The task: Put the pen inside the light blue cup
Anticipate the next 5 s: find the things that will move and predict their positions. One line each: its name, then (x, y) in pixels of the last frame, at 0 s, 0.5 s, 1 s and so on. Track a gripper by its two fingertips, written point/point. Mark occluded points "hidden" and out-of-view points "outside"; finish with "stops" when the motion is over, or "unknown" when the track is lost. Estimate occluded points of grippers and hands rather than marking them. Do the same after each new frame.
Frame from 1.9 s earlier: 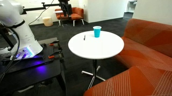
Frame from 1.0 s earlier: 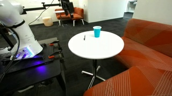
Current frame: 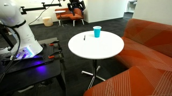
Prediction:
gripper: (83, 15)/(75, 16) (88, 17)/(79, 18) (87, 23)/(79, 24) (87, 23)/(79, 24) (86, 28)/(78, 28) (87, 31)/(80, 32) (87, 33)/(80, 33) (87, 34)/(80, 34) (88, 36)/(81, 36) (89, 36)/(83, 37) (89, 37)/(83, 37)

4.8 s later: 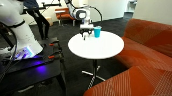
black pen: (85, 38) (86, 38) (86, 38) (88, 36) (88, 34) (87, 32) (88, 29) (88, 28) (89, 24) (91, 22) (93, 22)
gripper: (89, 37)/(83, 37) (88, 37)/(85, 37) (87, 37)/(86, 37) (88, 36)/(87, 36) (90, 33)/(89, 33) (88, 30)/(87, 30) (87, 28)/(87, 29) (87, 27)/(87, 27) (88, 22)/(87, 22) (91, 19)/(90, 20) (92, 19)/(91, 19)

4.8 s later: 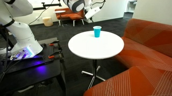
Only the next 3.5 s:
black pen: (93, 22) (94, 22) (95, 23) (96, 23) (96, 24) hidden hidden (98, 30)
gripper: (92, 19)/(91, 19) (92, 18)/(91, 19) (93, 18)/(92, 18) (95, 18)/(94, 19) (95, 21)/(94, 21) (95, 25)/(94, 25) (95, 26)/(94, 26) (97, 22)/(91, 24)

